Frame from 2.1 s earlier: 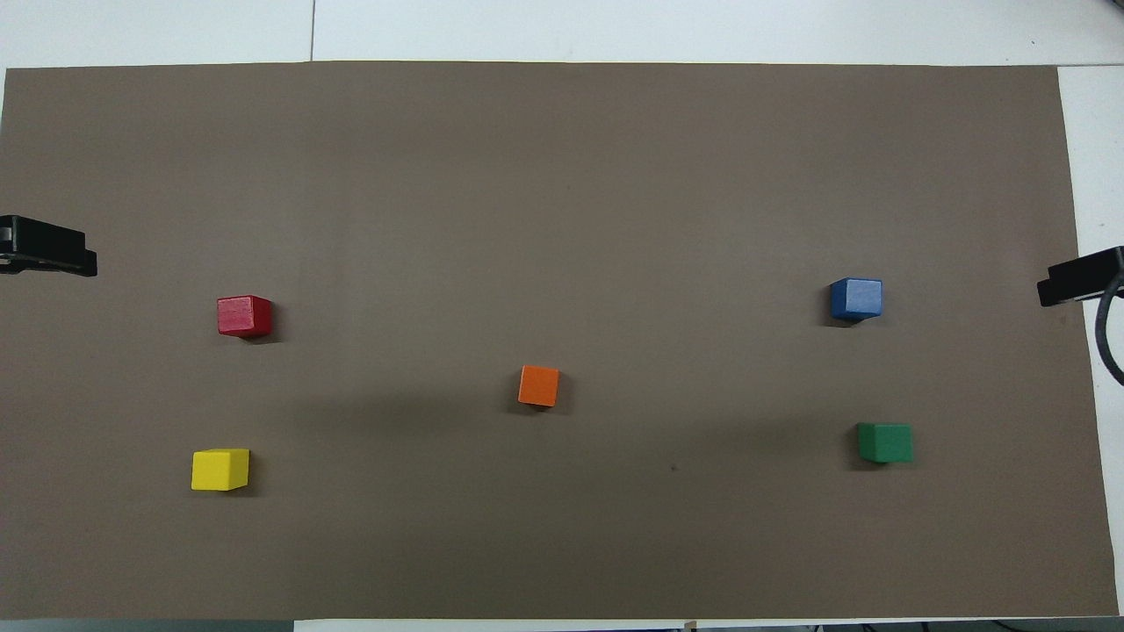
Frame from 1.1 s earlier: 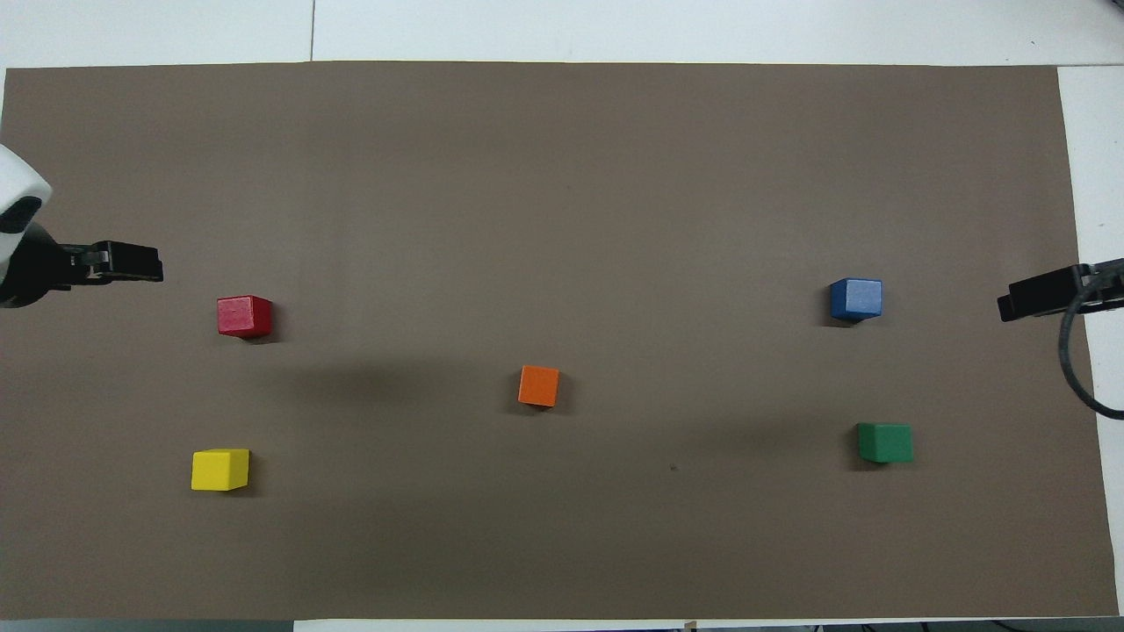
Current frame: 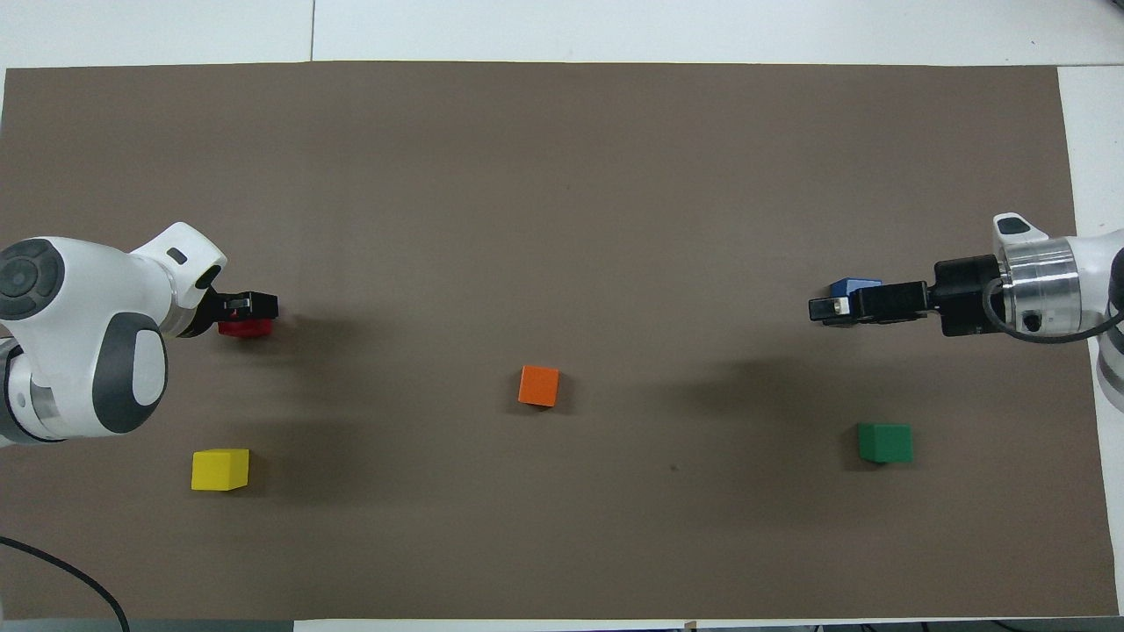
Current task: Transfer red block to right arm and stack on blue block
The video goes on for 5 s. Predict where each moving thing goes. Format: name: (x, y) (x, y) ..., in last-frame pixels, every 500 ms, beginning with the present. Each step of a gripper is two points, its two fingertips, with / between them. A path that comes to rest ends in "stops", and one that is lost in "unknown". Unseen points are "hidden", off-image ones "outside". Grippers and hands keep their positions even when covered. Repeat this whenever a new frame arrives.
red block: (244, 316) (244, 316) (258, 310) (342, 349) (440, 376) (503, 333) (529, 351) (533, 361) (520, 359) (510, 361) (519, 345)
robot's left gripper: (264, 306)/(201, 312) (262, 314)/(226, 320) (281, 277)/(243, 301) (370, 342)/(339, 391) (459, 336)/(445, 395) (513, 302)/(518, 363) (536, 327)/(545, 384) (539, 333)/(546, 390) (522, 328)/(529, 384) (521, 323)/(529, 387) (412, 261)/(410, 355)
robot's right gripper: (823, 314)/(810, 309) (757, 319)/(774, 312) (696, 309)/(742, 296) (622, 304)/(689, 293) (583, 321)/(655, 317) (552, 335)/(621, 335) (514, 340)/(577, 344) (483, 348)/(547, 353) (487, 346)/(528, 348) (483, 346)/(521, 347) (474, 340)/(509, 341)

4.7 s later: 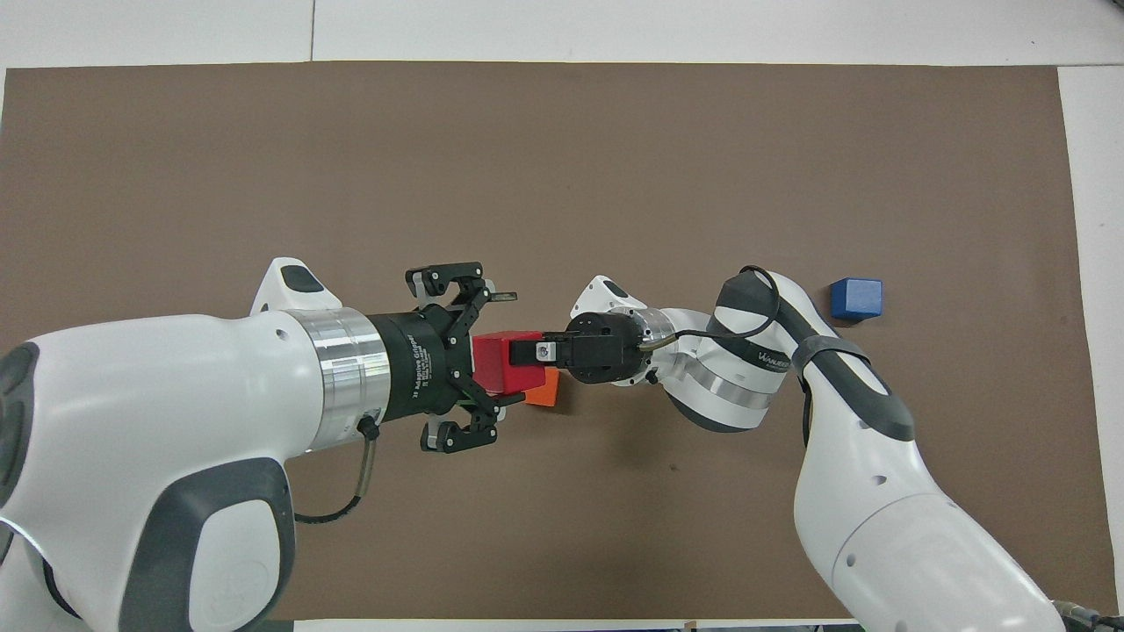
red block: (508, 362) (525, 337) (542, 312) (614, 310) (744, 306) (839, 292) (890, 282) (879, 283) stops
robot's left gripper: (506, 301)/(515, 390) (333, 246)/(324, 336) (164, 249)/(112, 310) (129, 223)/(47, 262) (131, 224)/(45, 255) (117, 271)/(18, 296) (121, 268)/(23, 289) (121, 265)/(24, 287) (126, 268)/(30, 289) (132, 268)/(35, 288) (148, 267)/(51, 284)
robot's right gripper: (476, 349)/(511, 350) (474, 339)/(509, 341) (509, 304)/(534, 299) (593, 304)/(594, 299) (732, 302)/(710, 304) (880, 277)/(838, 281) (901, 268)/(858, 270) (891, 268)/(851, 268) (884, 269)/(845, 269) (889, 277)/(851, 276) (892, 278)/(854, 276)

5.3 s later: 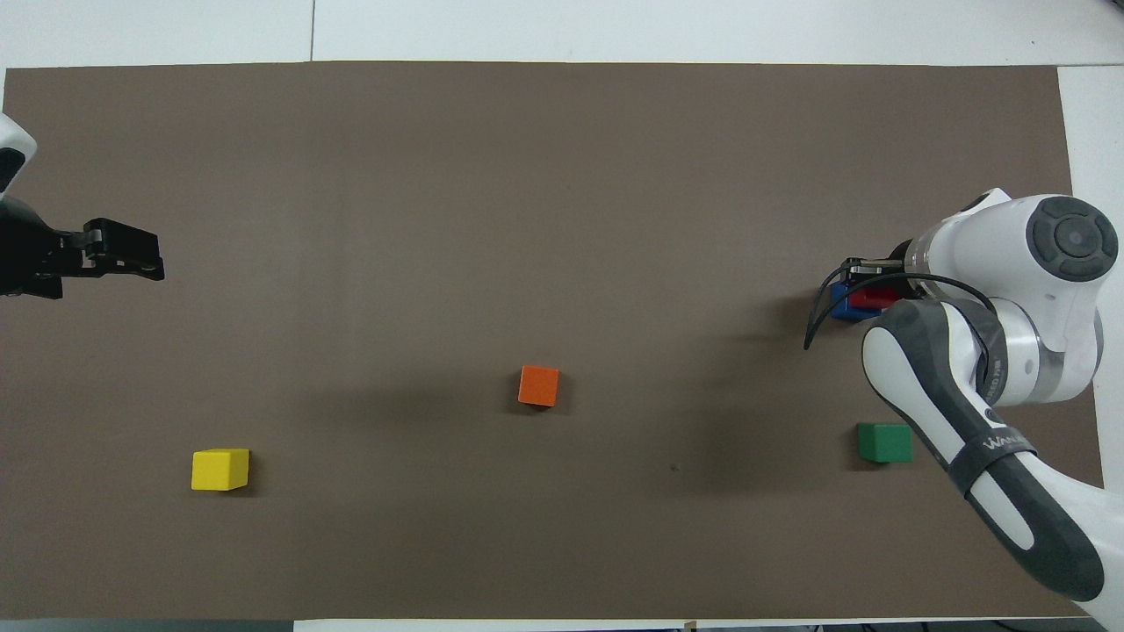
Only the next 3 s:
robot's right gripper: (887, 279)/(850, 275) (900, 279)/(838, 274) (916, 262)/(847, 262) (983, 237)/(902, 245) (1057, 266)/(963, 272) (1089, 298)/(992, 302) (1105, 318)/(1006, 323)

